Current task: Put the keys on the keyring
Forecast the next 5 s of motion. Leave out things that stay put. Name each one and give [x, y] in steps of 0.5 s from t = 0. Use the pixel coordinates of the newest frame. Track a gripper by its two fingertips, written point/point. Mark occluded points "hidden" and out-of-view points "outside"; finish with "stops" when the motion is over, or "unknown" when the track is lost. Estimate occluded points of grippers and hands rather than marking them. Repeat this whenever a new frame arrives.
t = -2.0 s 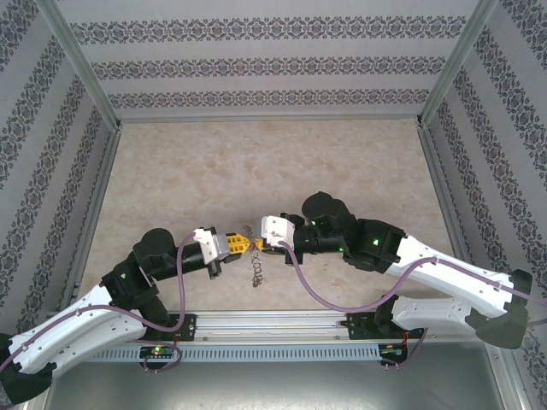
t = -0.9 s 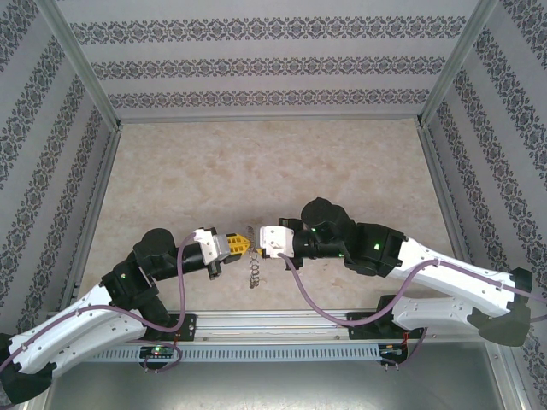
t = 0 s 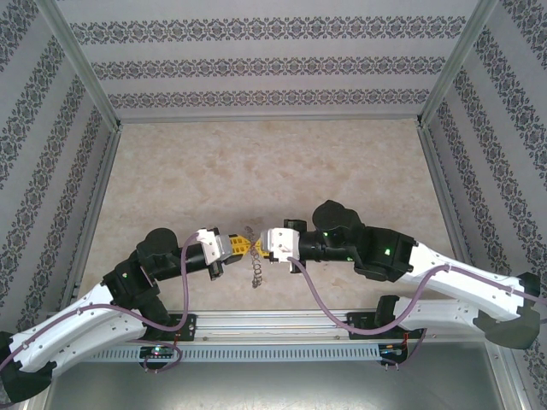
robot's right gripper: [257, 247]/[257, 247] [260, 243]/[260, 243] [270, 236]/[270, 236] [264, 245]/[264, 245] [261, 247]/[261, 247] stops

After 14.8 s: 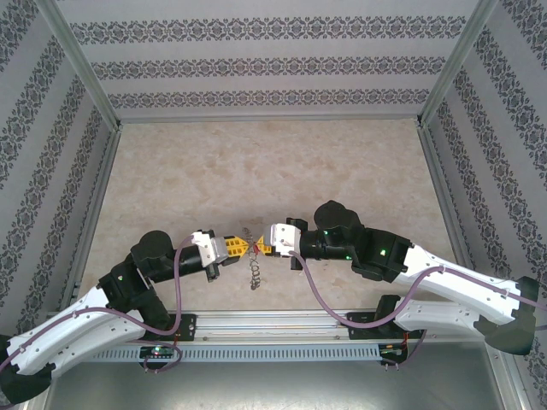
red-headed key: [256, 248] [255, 248] [253, 248] [251, 248] [250, 248] [250, 248] [250, 249] [251, 249] [251, 249] [253, 251] [252, 260]
robot's right gripper: [259, 246]/[259, 246] [258, 246]/[258, 246] [256, 246]/[256, 246] [256, 246]/[256, 246] [254, 246]/[254, 246] [254, 248]/[254, 248] [254, 247]/[254, 247] [252, 248]/[252, 248] [253, 248]/[253, 248] [258, 250]/[258, 245] [261, 258]/[260, 246]

